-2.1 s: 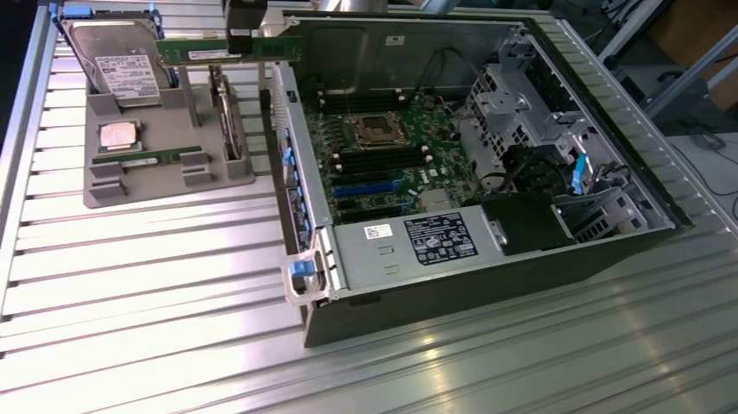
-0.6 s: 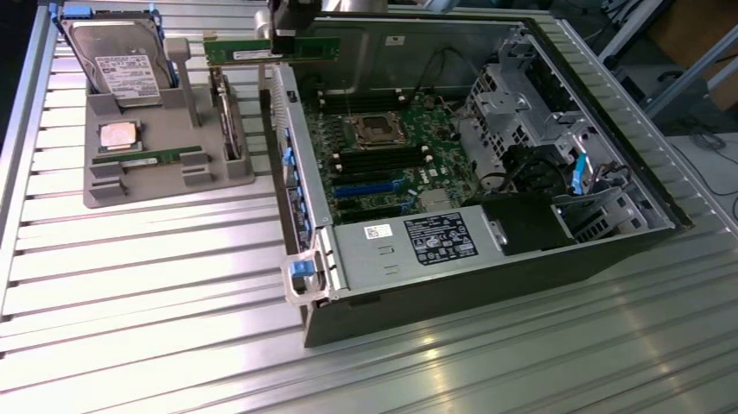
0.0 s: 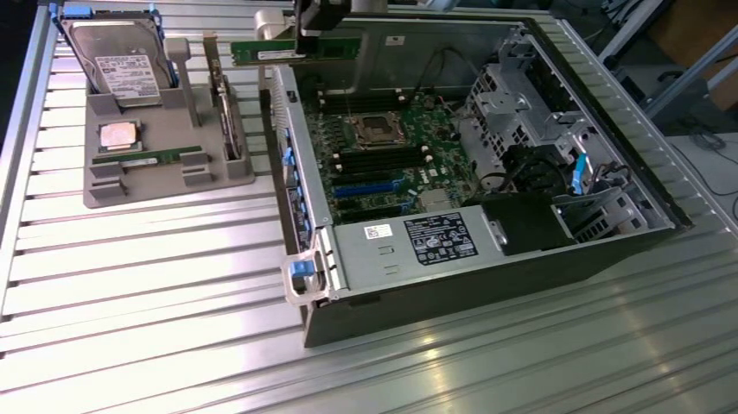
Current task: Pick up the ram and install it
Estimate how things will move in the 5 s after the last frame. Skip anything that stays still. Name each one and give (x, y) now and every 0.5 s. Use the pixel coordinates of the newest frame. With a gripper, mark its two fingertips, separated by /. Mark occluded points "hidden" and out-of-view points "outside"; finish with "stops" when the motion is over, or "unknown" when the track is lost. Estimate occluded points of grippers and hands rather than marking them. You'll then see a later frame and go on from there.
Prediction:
green RAM stick: (295, 51) (309, 51) (324, 51) (339, 51) (356, 51) (374, 51) (391, 52) (407, 52) (421, 52) (433, 52) (438, 52)
black robot gripper: (306, 53)/(306, 47) (320, 53)/(320, 47) (335, 53)/(335, 47) (349, 53)/(349, 47) (367, 53)/(367, 47) (384, 53)/(384, 48) (401, 54)/(401, 48) (417, 54)/(417, 48) (431, 54)/(431, 48) (444, 54)/(444, 48) (449, 54)/(449, 48)

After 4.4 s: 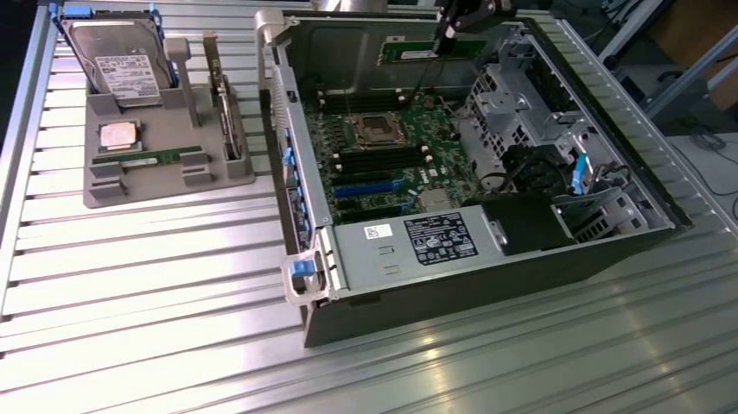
green RAM stick: (432, 52) (437, 52) (442, 52) (445, 52) (444, 55) (443, 59) (441, 61) (440, 64) (440, 66) (439, 69) (439, 72)
black robot gripper: (443, 54)/(443, 48) (448, 54)/(448, 48) (453, 54)/(453, 48) (455, 55)/(455, 49) (455, 58)/(455, 52) (453, 61)/(453, 56) (451, 64)/(451, 58) (451, 66)/(451, 60) (450, 69)/(450, 63) (450, 71)/(450, 66) (449, 75)/(449, 69)

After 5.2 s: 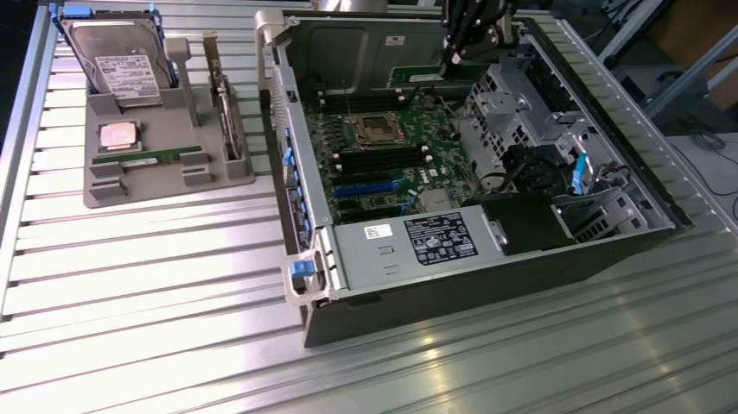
green RAM stick: (438, 74) (437, 77) (437, 80) (436, 82) (435, 85) (434, 87) (433, 90) (432, 93) (431, 94) stops
black robot gripper: (449, 76)/(449, 70) (448, 79)/(448, 73) (447, 82)/(447, 76) (446, 85)/(446, 79) (446, 87)/(446, 81) (445, 89)/(445, 83) (444, 92)/(444, 87) (442, 94)/(442, 89) (442, 97)/(442, 91) (440, 99)/(440, 94) (439, 102)/(439, 96)

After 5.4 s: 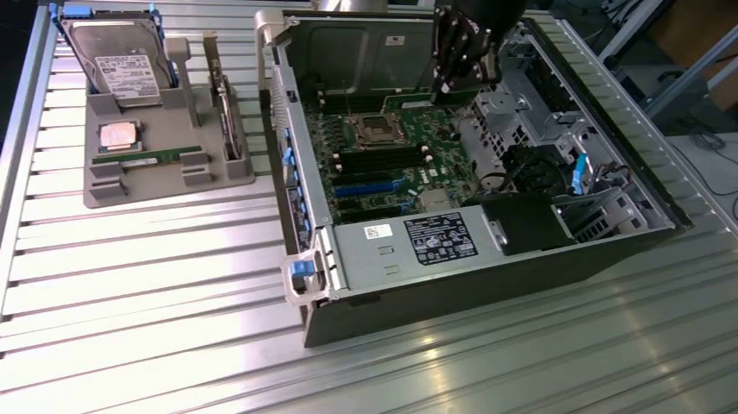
green RAM stick: (429, 101) (428, 104) (427, 107) (426, 109) (425, 111) (424, 113) (423, 115) (423, 117) stops
black robot gripper: (438, 103)/(438, 98) (437, 106)/(437, 101) (437, 108)/(437, 103) (436, 110)/(436, 106) (435, 112)/(435, 108) (434, 115)/(434, 110) (433, 117)/(433, 112) (432, 118)/(432, 114) stops

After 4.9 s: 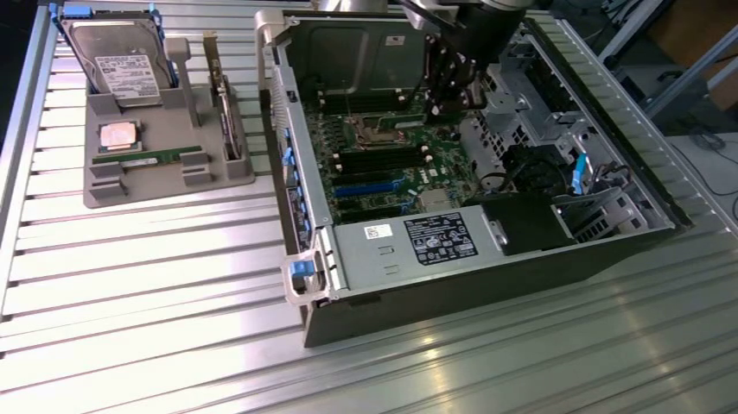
green RAM stick: (421, 122) (421, 124) (420, 125) (420, 128) (418, 129) (418, 132) (417, 134) (416, 136) stops
black robot gripper: (431, 123)/(431, 118) (430, 125)/(430, 120) (430, 127)/(430, 122) (429, 129)/(429, 124) (428, 131)/(428, 126) (427, 133)/(427, 129) (426, 136)/(426, 131) (425, 137)/(425, 133) stops

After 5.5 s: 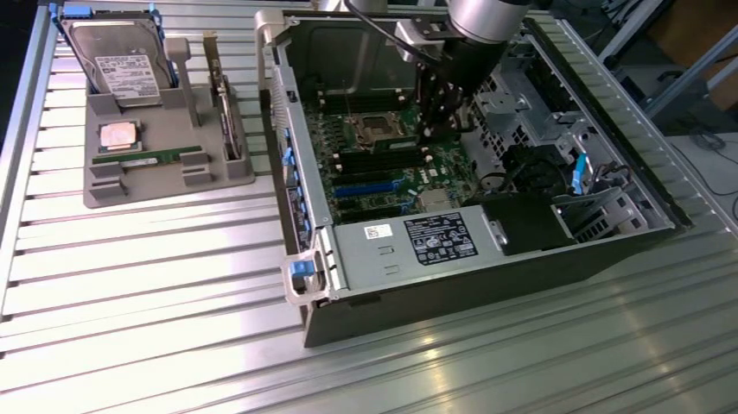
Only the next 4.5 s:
green RAM stick: (414, 143) (414, 144) (411, 146) (408, 147) (402, 150) (396, 150) (392, 150) (388, 150) stops
black robot gripper: (423, 144)/(423, 139) (422, 145)/(422, 140) (420, 147)/(420, 143) (416, 149)/(416, 145) (410, 151)/(410, 146) (404, 152)/(404, 147) (400, 152)/(400, 147) (396, 152)/(396, 147) stops

